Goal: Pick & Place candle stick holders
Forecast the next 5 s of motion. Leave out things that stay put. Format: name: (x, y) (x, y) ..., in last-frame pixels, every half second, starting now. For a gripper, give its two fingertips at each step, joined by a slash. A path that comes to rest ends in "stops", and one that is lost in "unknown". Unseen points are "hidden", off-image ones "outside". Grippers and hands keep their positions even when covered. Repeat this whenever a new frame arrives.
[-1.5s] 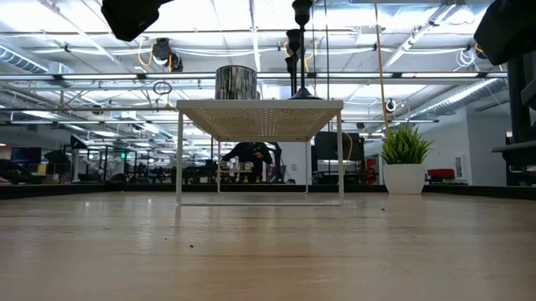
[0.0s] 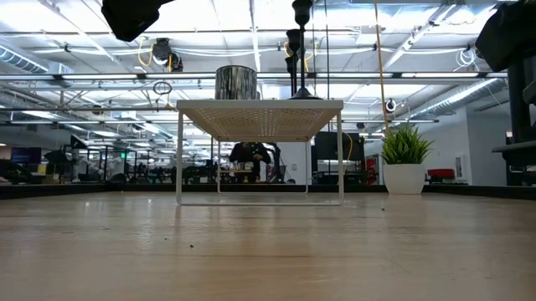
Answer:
robot's right gripper: outside outside outside outside outside outside outside outside outside/(528, 175) outside/(534, 176) outside/(534, 175)

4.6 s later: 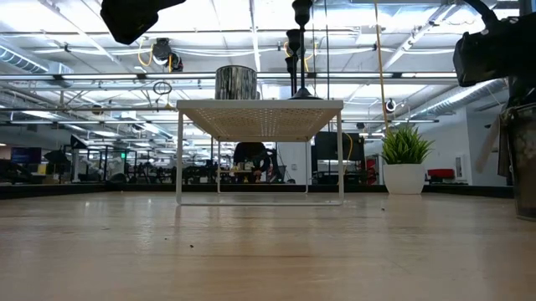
rustic candle jar with tag: (534, 161) (534, 161) (534, 160) hidden hidden hidden hidden hidden hidden (529, 109) hidden
robot's right gripper: outside outside outside outside outside outside outside outside outside outside outside/(432, 58)

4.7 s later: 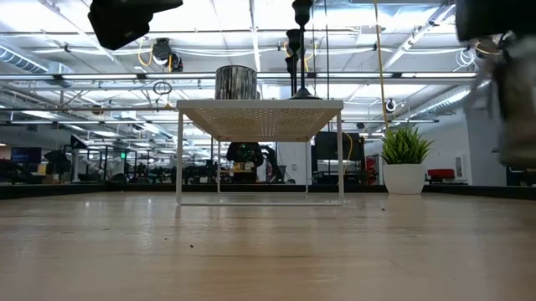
rustic candle jar with tag: (529, 109) hidden hidden hidden hidden hidden hidden hidden hidden (300, 0) (300, 0)
robot's right gripper: outside/(530, 144) outside/(377, 6) outside outside outside outside outside outside outside outside outside

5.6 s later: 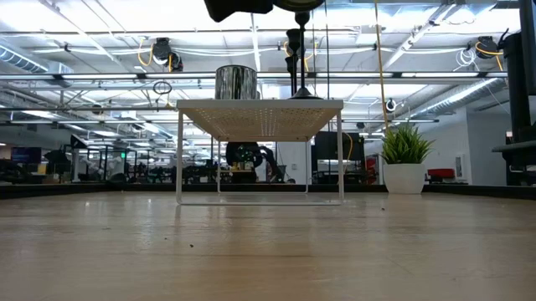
rustic candle jar with tag: (298, 0) (297, 0) (296, 0) hidden hidden hidden hidden hidden hidden hidden (214, 11)
robot's left gripper: (266, 9)/outside (282, 1)/outside outside outside outside outside outside outside outside outside (216, 30)/outside

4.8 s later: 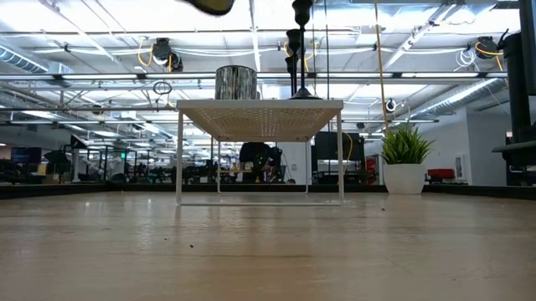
rustic candle jar with tag: (211, 0) (219, 26) (225, 46) (229, 64) (231, 71) stops
robot's left gripper: (221, 5)/outside (227, 55)/(255, 28) (222, 81)/(250, 58) (232, 99)/(263, 83) (238, 104)/(270, 86) (237, 103)/(269, 87) (230, 83)/(261, 69) (228, 49)/(256, 28) outside outside outside

